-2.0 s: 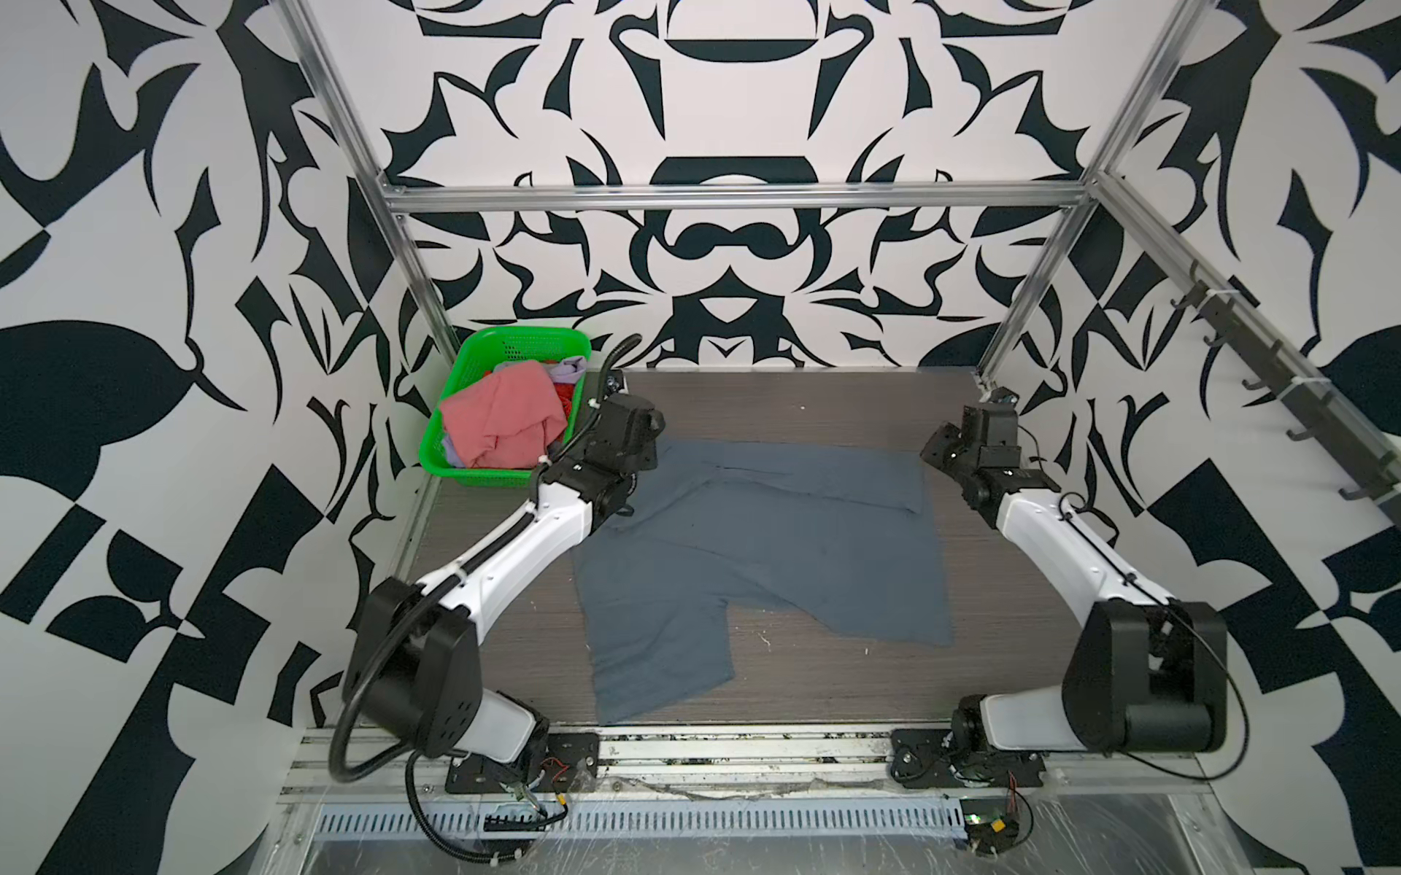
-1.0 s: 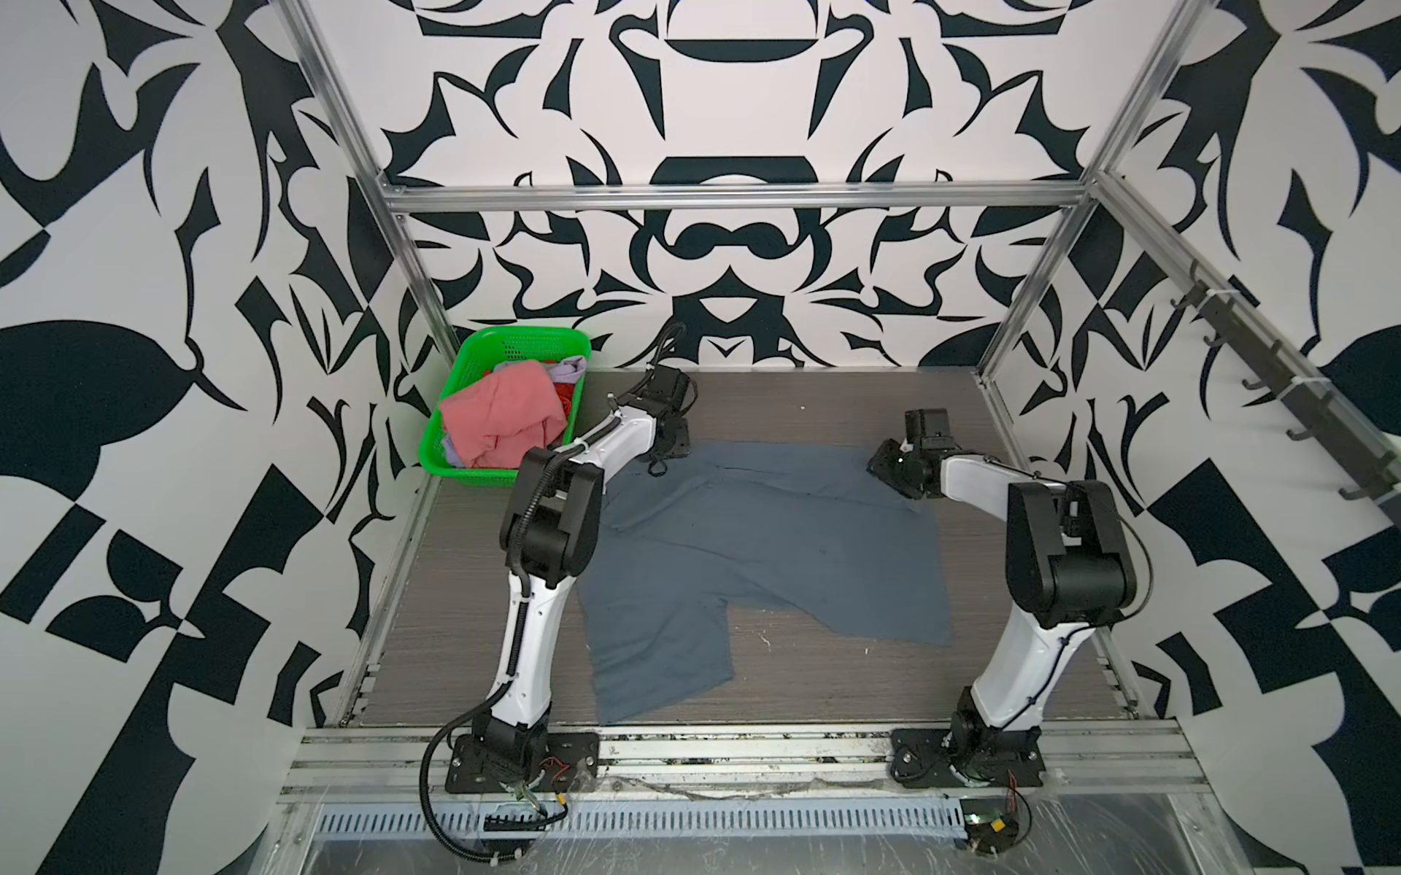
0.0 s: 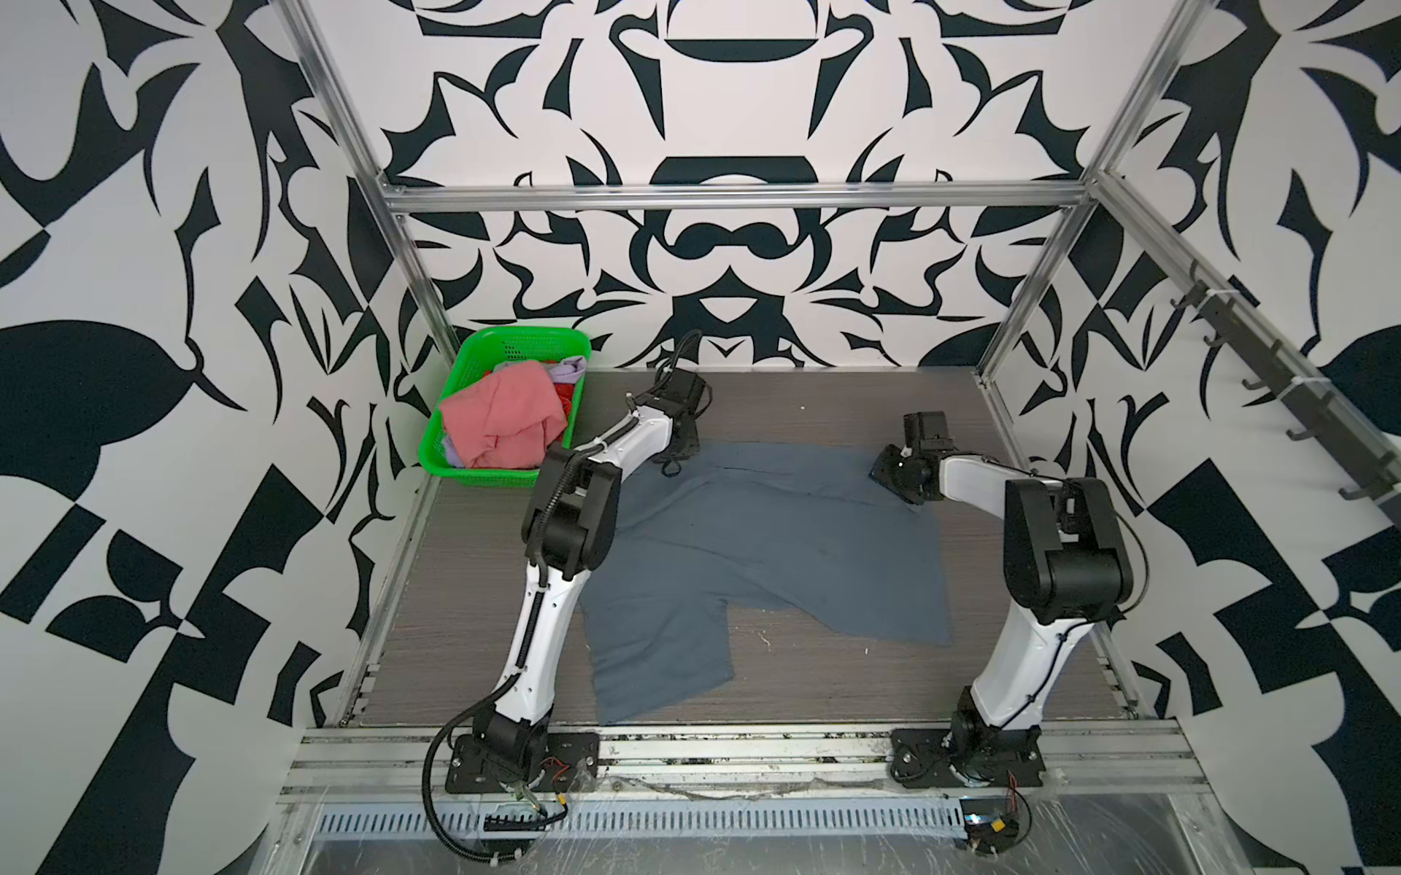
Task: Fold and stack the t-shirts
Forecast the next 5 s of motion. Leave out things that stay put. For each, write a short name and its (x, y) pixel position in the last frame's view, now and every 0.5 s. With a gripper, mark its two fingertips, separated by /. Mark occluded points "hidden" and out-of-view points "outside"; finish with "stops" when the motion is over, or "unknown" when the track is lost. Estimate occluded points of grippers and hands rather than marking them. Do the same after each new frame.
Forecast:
blue-grey t-shirt: (749, 560) (749, 560) (749, 560) (749, 560) (749, 560) (749, 560) (742, 523) (736, 493) stops
robot's left gripper: (665, 450)/(676, 449) (668, 454)/(668, 454) (669, 459)/(670, 459) (707, 501)/(719, 500) (639, 477)/(659, 472) (627, 486)/(646, 478) (627, 461)/(644, 452) (631, 429)/(649, 420) (619, 437)/(644, 426) (595, 597)/(620, 585) (589, 638)/(612, 623)
robot's right gripper: (873, 469)/(892, 482) (873, 469)/(890, 481) (872, 469)/(889, 479) (873, 465)/(890, 475) (873, 465)/(890, 475) (877, 471)/(895, 482) (871, 445)/(888, 456) (856, 405)/(873, 415) (892, 421)/(915, 432) (927, 529)/(961, 545) (933, 548)/(970, 567)

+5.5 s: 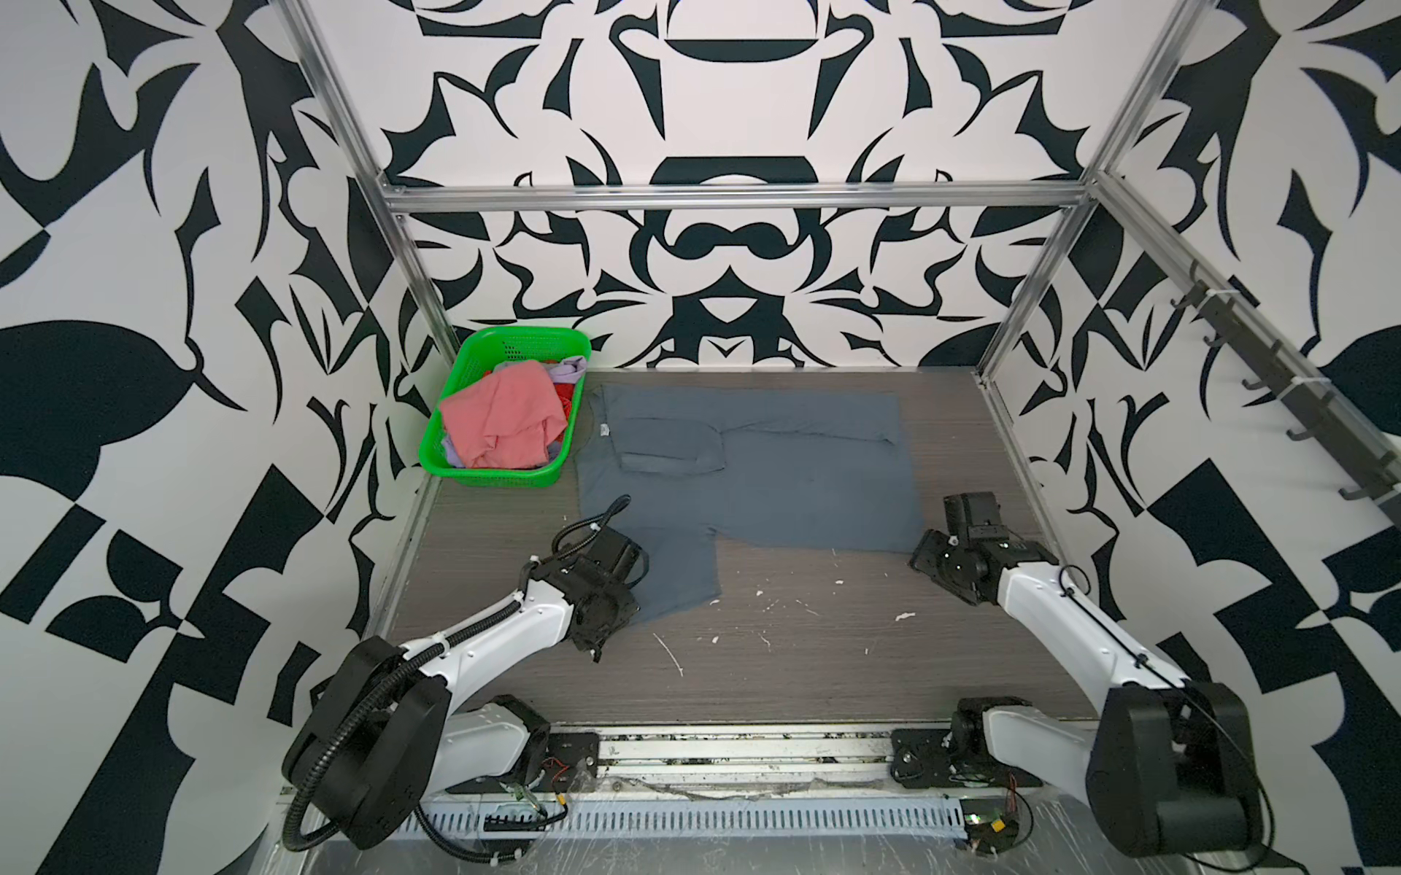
blue-grey t-shirt: (736, 488) (736, 486) (741, 487) (760, 500) (771, 494) (768, 480) (765, 472) stops
robot's left gripper: (611, 620)/(614, 617) (612, 604)/(614, 603) (608, 594)/(610, 593) (617, 603)/(619, 602) (636, 499)/(638, 498) (649, 431)/(651, 431) (633, 408)/(634, 407) (634, 386)/(636, 386) (637, 368)/(638, 368) (631, 376)/(635, 374) (631, 393)/(650, 381)
robot's right gripper: (919, 557)/(952, 578) (908, 553)/(933, 574) (909, 535)/(910, 536) (929, 568)/(930, 569) (932, 554)/(933, 555) (937, 539)/(938, 541) (937, 533)/(939, 534) (932, 513)/(933, 514) (924, 483)/(934, 495) (933, 454)/(945, 468) (926, 486)/(938, 501)

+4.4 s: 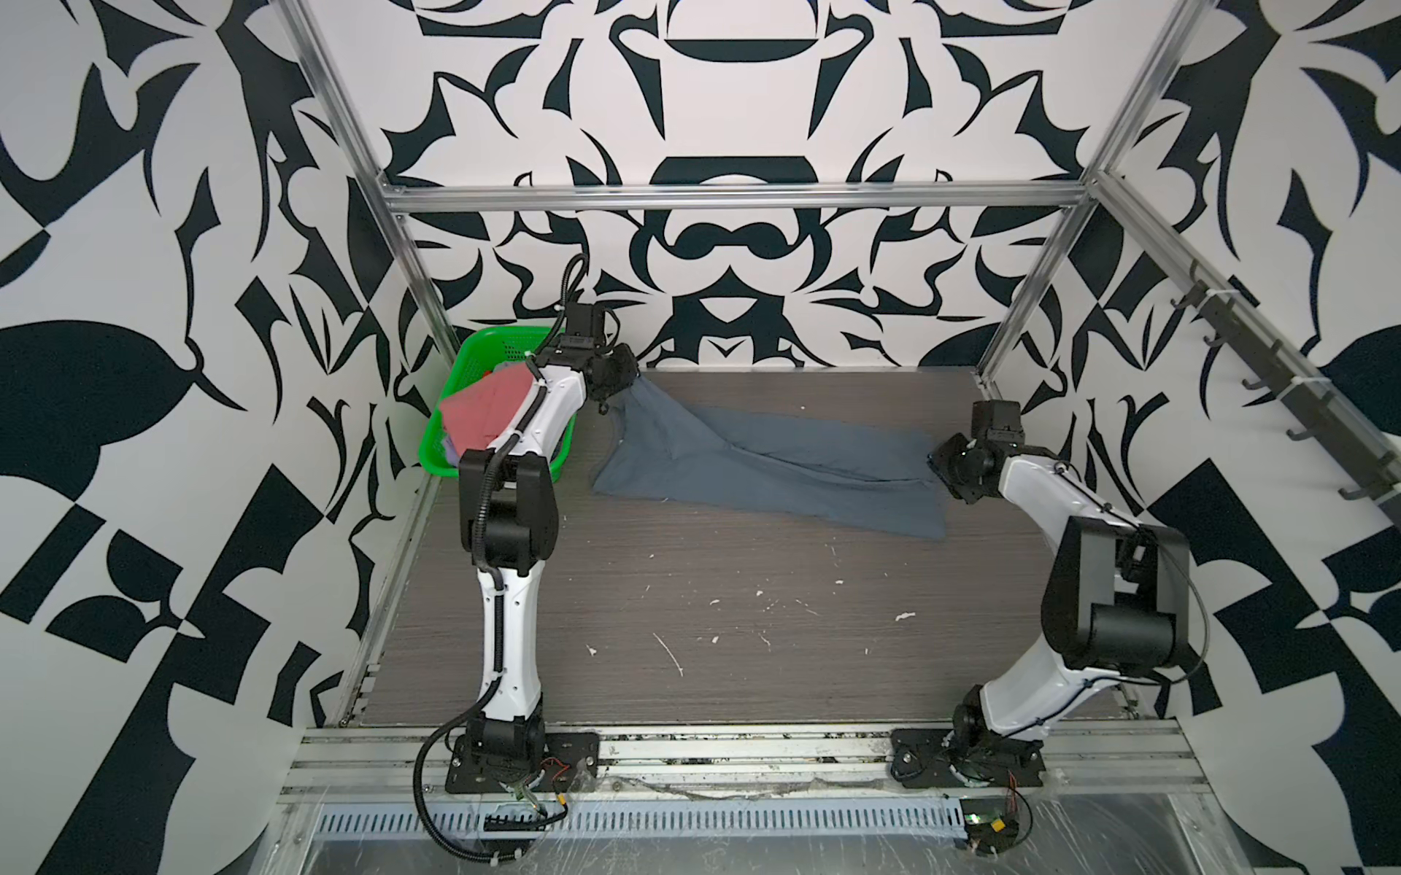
robot's left gripper: (631, 374)/(632, 373) (627, 382)/(646, 370) (656, 460)/(675, 450) (666, 459)/(681, 450) (676, 458)/(684, 454) (691, 444)/(691, 444) (726, 409)/(737, 403) (657, 425)/(677, 414) (647, 387)/(667, 377) (624, 453)/(645, 444) (616, 450)/(638, 447)
robot's right gripper: (933, 462)/(945, 477) (925, 479)/(936, 494) (925, 490)/(937, 505) (921, 493)/(933, 507) (923, 494)/(934, 509) (924, 494)/(936, 509) (922, 500)/(934, 514) (921, 500)/(933, 515) (907, 485)/(919, 499) (876, 481)/(888, 493) (864, 480)/(877, 492)

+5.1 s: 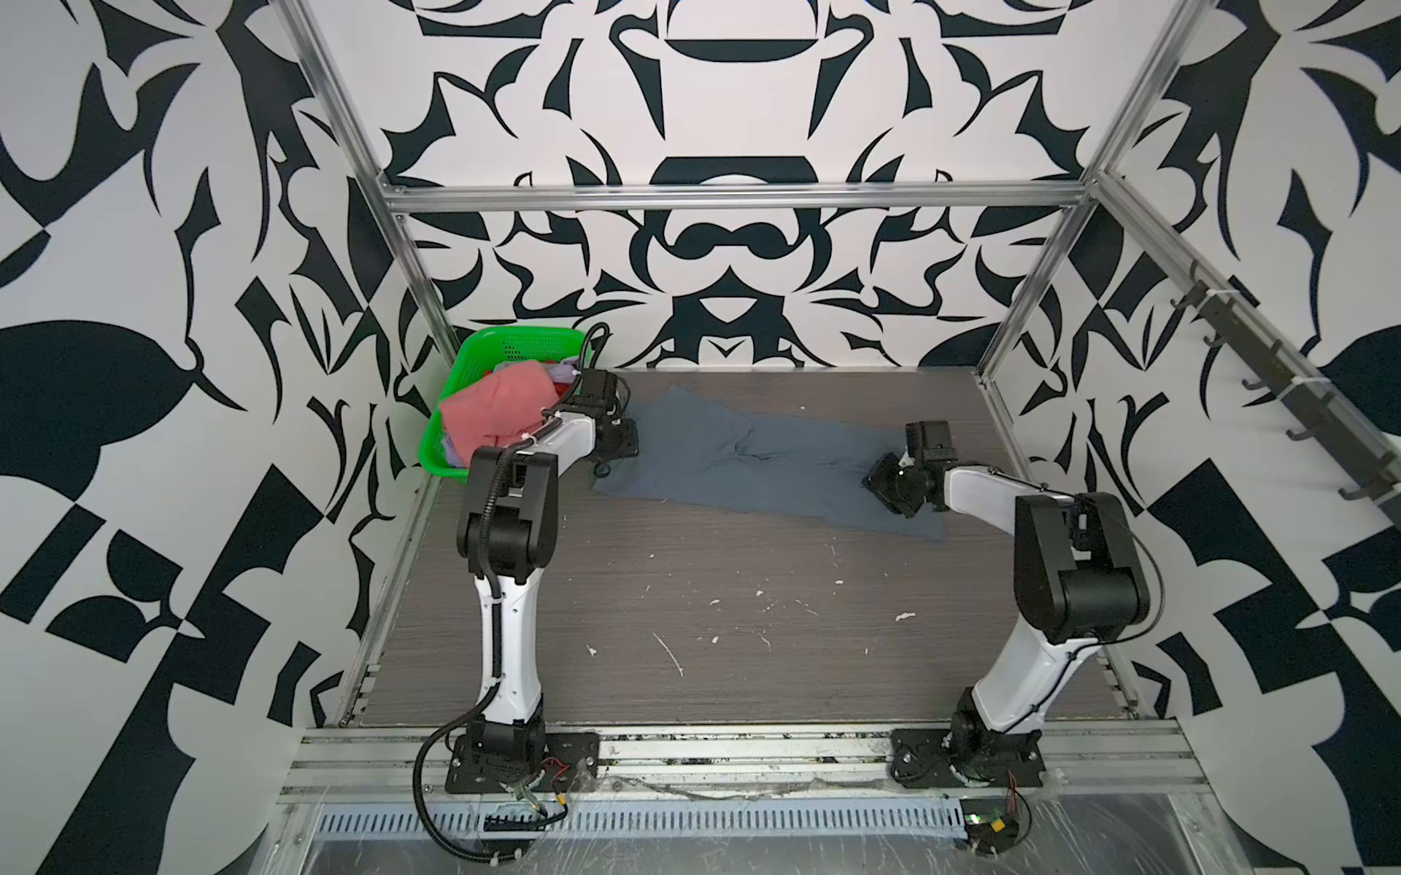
robot's left gripper: (615, 448)/(636, 444) (624, 439)/(639, 438) (628, 441)/(630, 441) (626, 437)/(629, 437) (625, 446)/(631, 445) (622, 446)/(623, 446) (609, 473)/(610, 473) (586, 508)/(608, 505) (603, 518)/(626, 511) (617, 526)/(625, 524) (589, 524)/(590, 523)

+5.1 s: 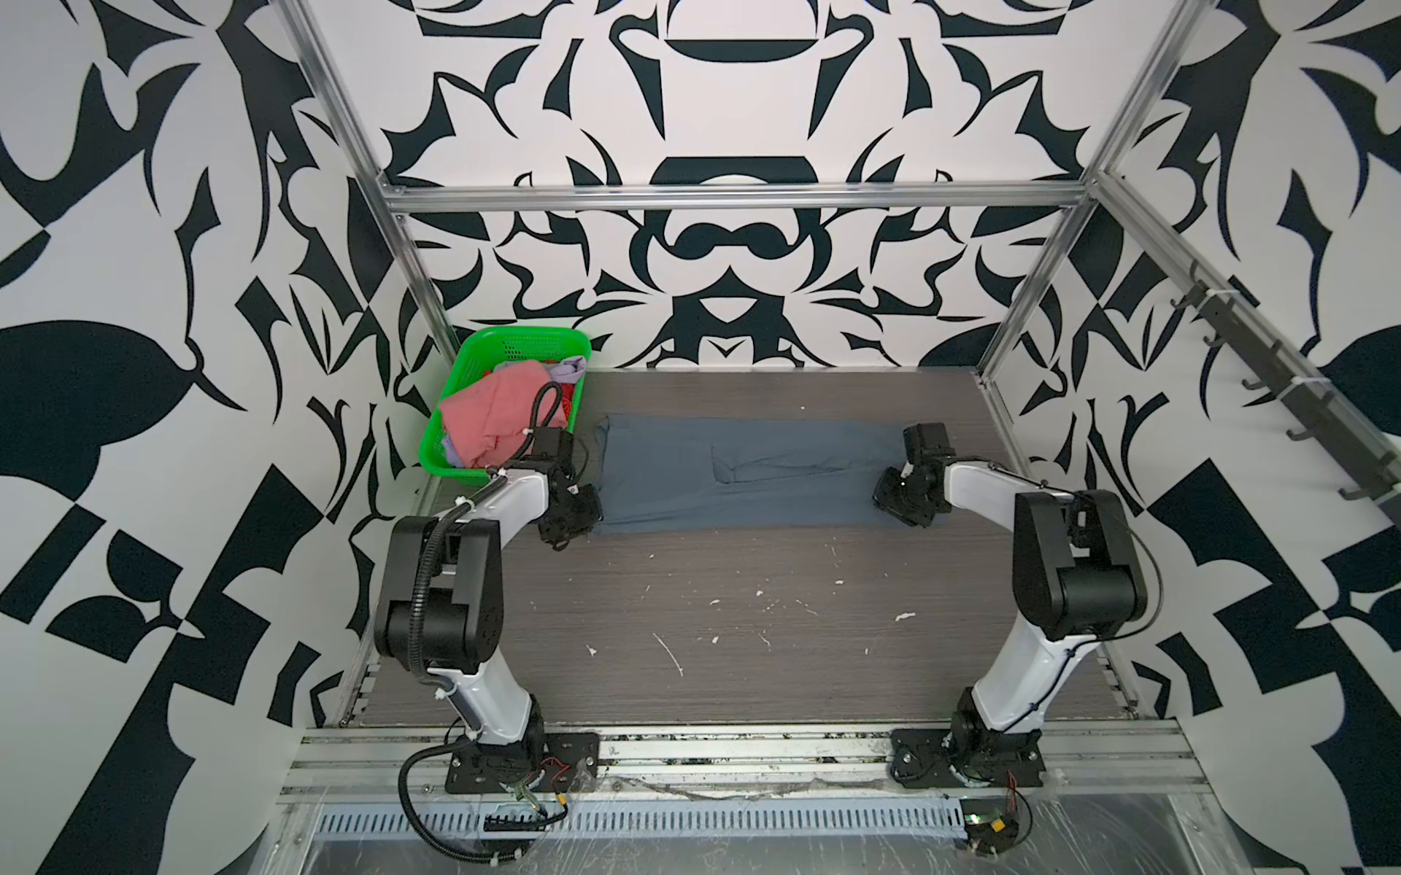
blue-grey t-shirt: (762, 475) (760, 476) (760, 477) (770, 471) (793, 518) (799, 536) (786, 536) (768, 536) (753, 536) stops
robot's left gripper: (588, 527)/(589, 527) (586, 503)/(611, 492) (636, 504)/(660, 487) (640, 469)/(664, 454) (693, 418)/(717, 410) (700, 422)/(727, 413) (724, 447)/(750, 436) (731, 431)/(757, 421) (707, 436)/(734, 429) (691, 512)/(721, 503) (693, 670)/(728, 665)
robot's right gripper: (879, 502)/(894, 511) (877, 480)/(894, 490) (840, 451)/(854, 458) (845, 497)/(858, 503) (784, 601)/(800, 605) (795, 563)/(818, 567) (792, 578)/(813, 580) (731, 595)/(749, 594) (722, 597)/(740, 591) (784, 589)/(808, 590) (825, 641)/(853, 647)

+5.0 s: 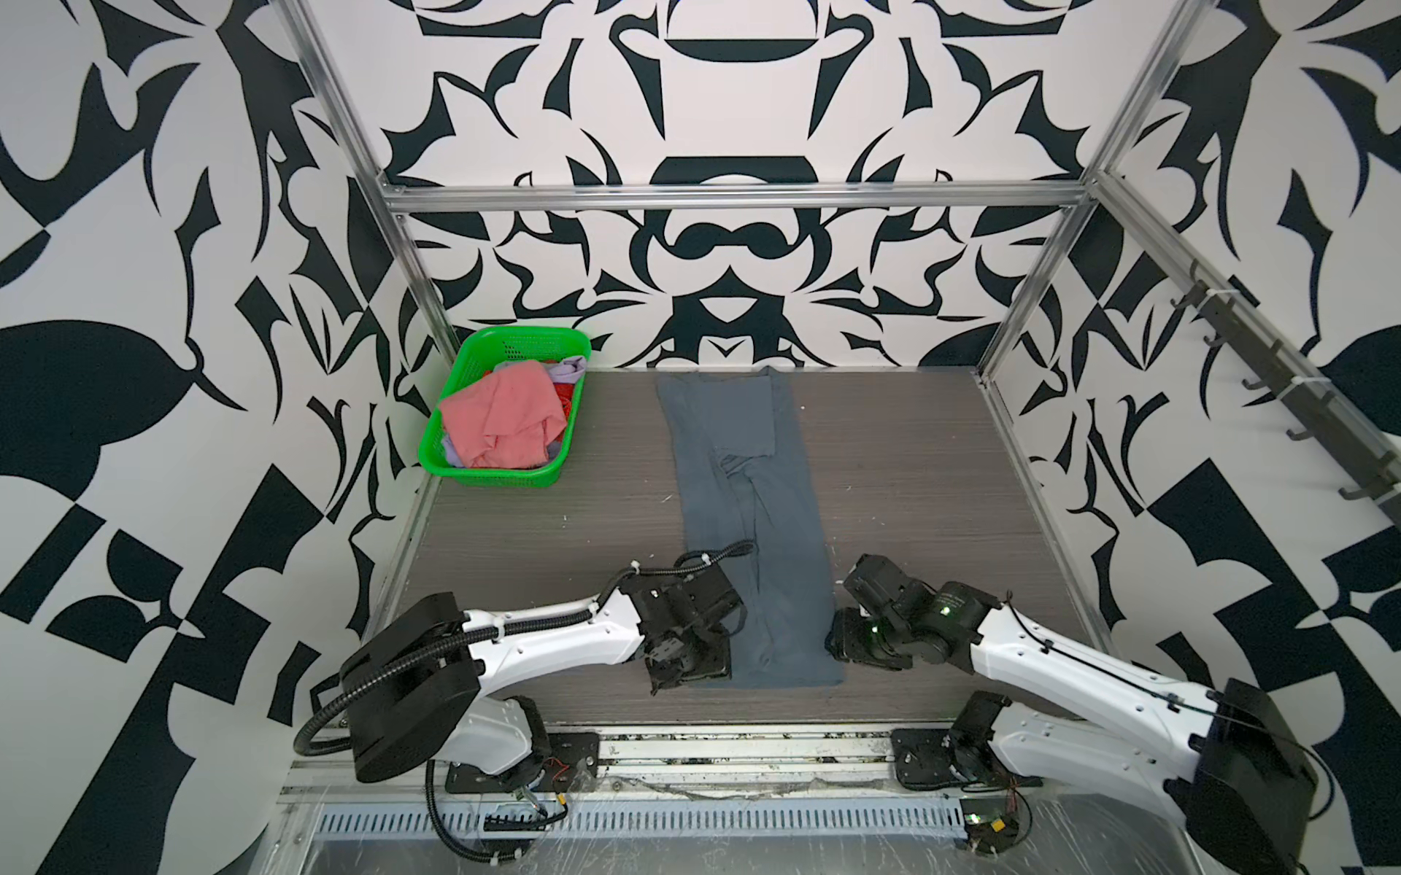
blue-grey t-shirt: (753, 536) (753, 536) (753, 538) (748, 535) (737, 484) (740, 477) (740, 475) (740, 475) (740, 475) (743, 499) (746, 532)
robot's left gripper: (692, 676)/(728, 671) (676, 690)/(711, 681) (694, 680)/(703, 676) (707, 669)/(708, 669) (693, 524)/(693, 524) (684, 476)/(687, 474) (659, 449)/(676, 434) (670, 558)/(693, 541) (690, 570)/(705, 553) (697, 564)/(699, 562) (717, 610)/(719, 609)
robot's right gripper: (826, 645)/(855, 651) (826, 657)/(854, 665) (825, 654)/(837, 658) (817, 647)/(818, 647) (790, 509)/(791, 509) (793, 470)/(795, 471) (807, 434)/(823, 447) (821, 539)/(842, 553) (804, 536)/(821, 553) (801, 548)/(803, 549) (806, 597)/(807, 598)

